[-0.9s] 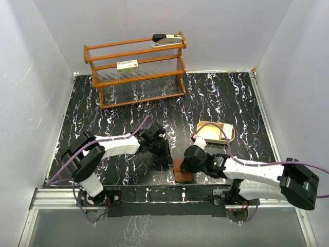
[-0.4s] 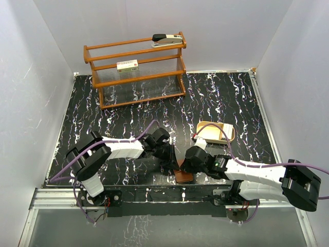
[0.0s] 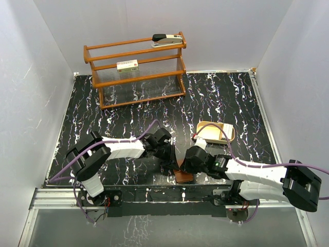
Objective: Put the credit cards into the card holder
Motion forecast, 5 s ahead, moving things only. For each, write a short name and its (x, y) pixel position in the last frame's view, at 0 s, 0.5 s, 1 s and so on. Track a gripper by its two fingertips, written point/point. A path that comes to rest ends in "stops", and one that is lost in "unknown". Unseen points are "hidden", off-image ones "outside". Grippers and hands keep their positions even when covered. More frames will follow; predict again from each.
brown leather card holder: (183, 171) (183, 171) (183, 171) (183, 171) (180, 169) (174, 165) (170, 158) (166, 152) (164, 149) stops
robot's left gripper: (178, 169)/(179, 169) (177, 169)/(179, 169) (178, 169)/(179, 169) (179, 170)/(179, 170) (178, 168)/(179, 168) (160, 142)/(162, 141) (144, 138)/(149, 135) (138, 130)/(149, 128) (130, 122)/(147, 119) (127, 133)/(142, 128) (129, 132)/(144, 128)
robot's right gripper: (181, 167)/(183, 167) (181, 168)/(183, 169) (182, 169)/(183, 169) (182, 169)/(184, 169) (183, 169)/(184, 169) (175, 164)/(177, 164) (163, 147)/(166, 147) (167, 141)/(182, 141) (177, 131)/(196, 132) (180, 136)/(199, 138) (180, 137)/(199, 140)

